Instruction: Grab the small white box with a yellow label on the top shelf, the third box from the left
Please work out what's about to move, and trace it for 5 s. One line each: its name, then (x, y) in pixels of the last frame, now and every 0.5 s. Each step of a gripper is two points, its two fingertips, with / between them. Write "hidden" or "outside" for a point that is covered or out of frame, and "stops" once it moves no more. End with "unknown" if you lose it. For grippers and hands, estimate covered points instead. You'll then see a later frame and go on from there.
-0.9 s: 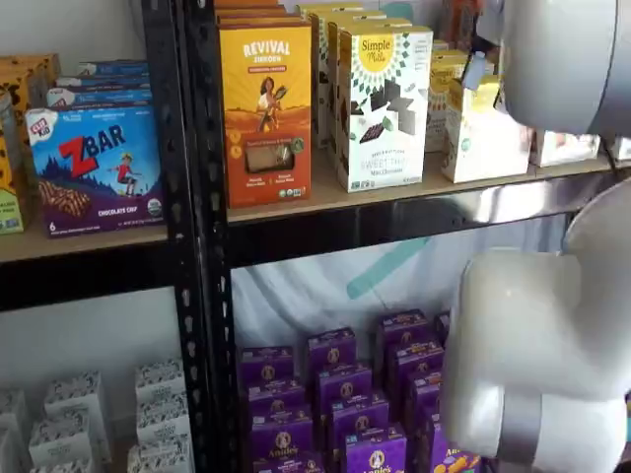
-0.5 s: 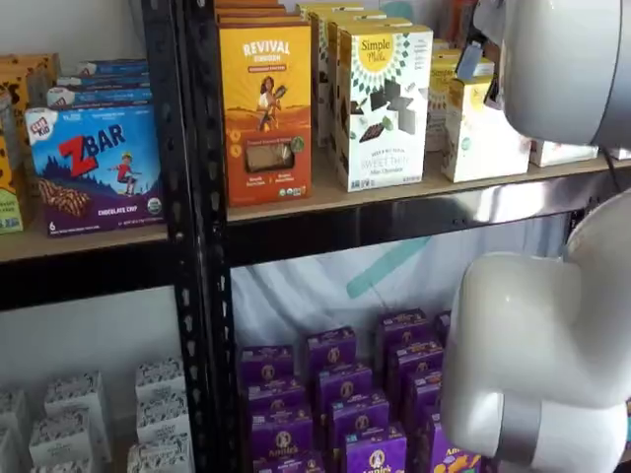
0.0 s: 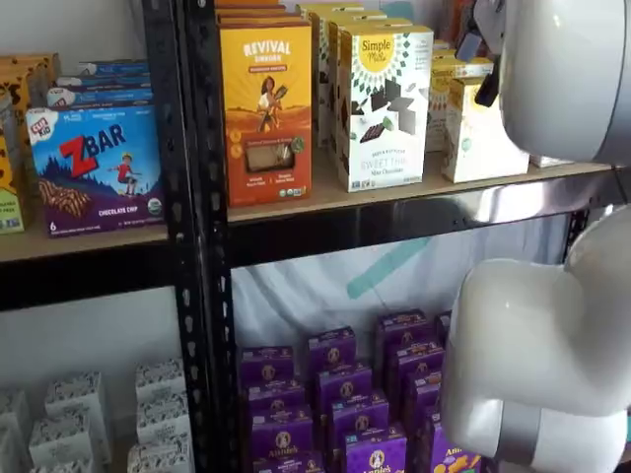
small white box with yellow label: (487, 129) (487, 129) (487, 129) (487, 129) (487, 129) (487, 129) (490, 129) (494, 129) (498, 128) (505, 130) (512, 135)
robot gripper: (461, 59)/(483, 104) (465, 73)/(489, 110) (471, 79)/(495, 116) (473, 83)/(496, 121) (473, 87)/(493, 123) (477, 93)/(490, 122) (482, 95)/(491, 122) (486, 95)/(495, 121) (490, 95)/(499, 120) (496, 96)/(505, 121) (504, 100)/(514, 126)

